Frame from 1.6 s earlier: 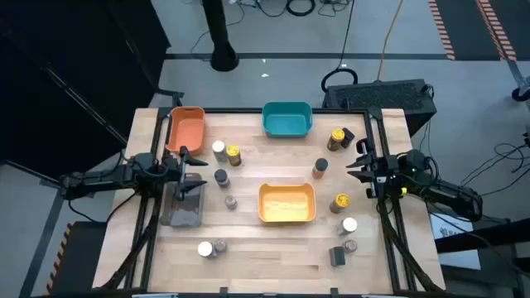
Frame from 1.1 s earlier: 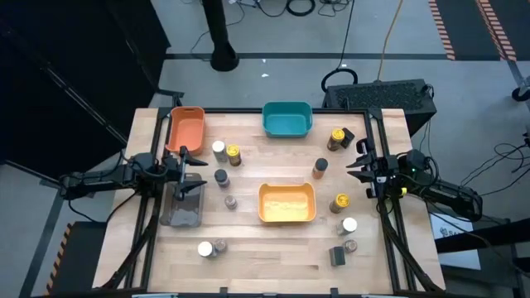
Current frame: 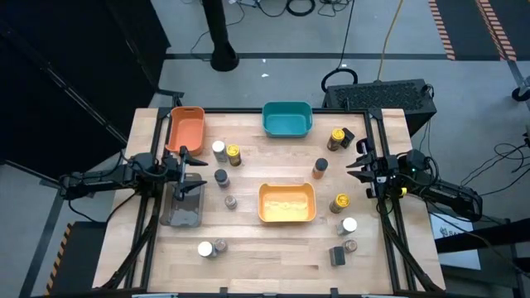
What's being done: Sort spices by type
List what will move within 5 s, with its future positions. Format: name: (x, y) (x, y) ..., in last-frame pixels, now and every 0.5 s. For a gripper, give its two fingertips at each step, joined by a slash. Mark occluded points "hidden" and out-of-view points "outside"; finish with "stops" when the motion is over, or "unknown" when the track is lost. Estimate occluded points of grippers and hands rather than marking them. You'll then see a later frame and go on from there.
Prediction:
robot's left gripper: (208, 166)/(207, 183) (208, 166)/(207, 183) (208, 166)/(207, 183) (203, 159)/(199, 174) (198, 151)/(195, 168) (193, 150)/(187, 165) (196, 156)/(189, 172) (182, 149)/(171, 165) (212, 156)/(206, 174) (222, 158)/(221, 175) (226, 162)/(226, 178)
robot's right gripper: (347, 171)/(346, 167) (347, 171)/(346, 167) (347, 171)/(346, 167) (347, 171)/(346, 167) (350, 161)/(349, 158) (338, 150)/(337, 147) (322, 146)/(322, 143) stops

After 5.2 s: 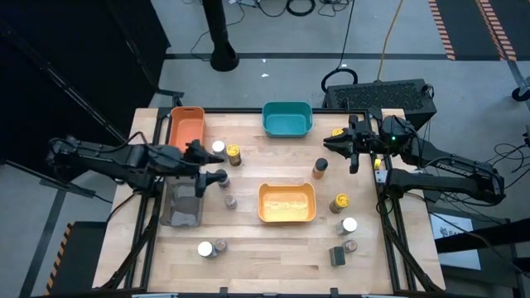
robot's left gripper: (224, 162)/(227, 176) (225, 172)/(227, 187) (220, 169)/(223, 184) (219, 169)/(222, 184) (222, 168)/(225, 182) (221, 169)/(225, 182) (221, 167)/(225, 183) (220, 167)/(224, 183) (221, 167)/(226, 183) (221, 168)/(225, 180) (223, 172)/(226, 184)

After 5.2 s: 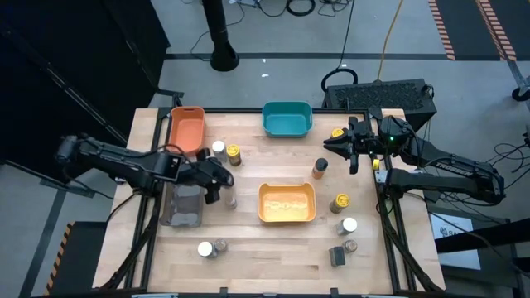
black-capped spice jar: (224, 181) hidden hidden hidden hidden hidden hidden hidden hidden hidden (190, 190)
robot's left gripper: (226, 169)/(229, 181) (192, 171)/(195, 184) (186, 177)/(190, 188) (190, 178)/(194, 189) (192, 177)/(196, 189) (190, 179)/(195, 189) (190, 179)/(196, 191) (190, 179)/(196, 191) (187, 177)/(194, 189) (188, 174)/(194, 187) (205, 165)/(209, 181)

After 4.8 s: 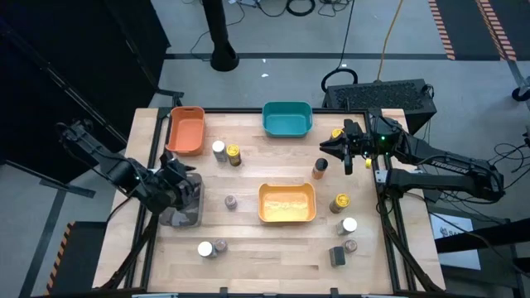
robot's left gripper: (198, 167)/(203, 182) (215, 176)/(216, 194) (219, 158)/(223, 174) (209, 146)/(216, 160) (205, 139)/(213, 152) (205, 137)/(214, 150) stops
robot's right gripper: (319, 147)/(319, 145) (318, 144)/(318, 142) (322, 123)/(324, 122) (342, 130)/(346, 129) (340, 127)/(348, 124) (333, 130)/(344, 126) (332, 128)/(343, 125) (332, 130)/(343, 127) (331, 136)/(343, 133) (330, 137)/(341, 134) (325, 138)/(337, 134)

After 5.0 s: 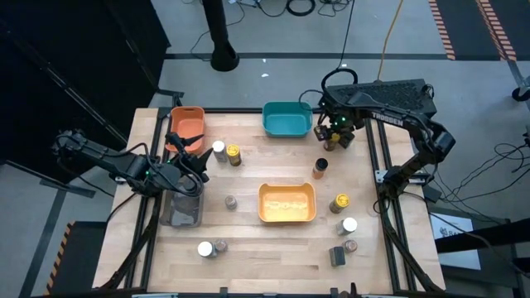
yellow-capped spice jar: (331, 141) (330, 140) (319, 125) (308, 110) (300, 114) (295, 116) stops
robot's left gripper: (205, 135)/(213, 148) (205, 135)/(213, 148) (205, 135)/(213, 148) (205, 133)/(214, 146) (204, 131)/(214, 144) (205, 131)/(214, 144) (205, 131)/(214, 145) (205, 132)/(214, 145) (215, 143)/(222, 158) (220, 155)/(225, 171) (221, 156)/(226, 172)
robot's right gripper: (325, 138)/(337, 134) (327, 140)/(336, 138) (324, 126)/(333, 122) (307, 112)/(315, 106) (300, 116)/(304, 107) (297, 120)/(301, 111) (294, 121)/(299, 110) (296, 110)/(302, 100) (282, 126)/(285, 115) (286, 173)/(288, 162) (282, 191)/(283, 179)

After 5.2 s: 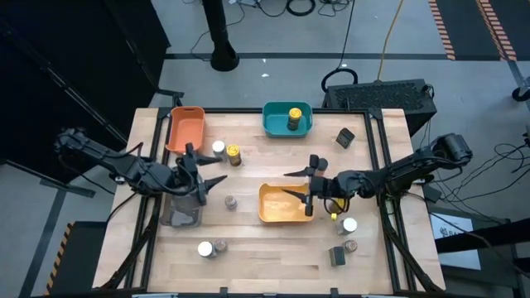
robot's left gripper: (224, 161)/(228, 178) (233, 171)/(237, 187) (238, 178)/(242, 194) (233, 187)/(235, 203) (231, 194)/(233, 209) (227, 190)/(229, 204) (229, 192)/(231, 206) (231, 193)/(234, 207) (233, 196)/(236, 209) (233, 198)/(234, 208) (254, 194)/(253, 206)
robot's right gripper: (282, 187)/(284, 175) (290, 157)/(296, 146) (305, 145)/(311, 135) (307, 150)/(312, 138) (305, 150)/(310, 138) (305, 152)/(310, 140) (305, 152)/(310, 140) (305, 152)/(310, 140) (305, 152)/(310, 140) (305, 152)/(310, 140) (310, 152)/(315, 141)

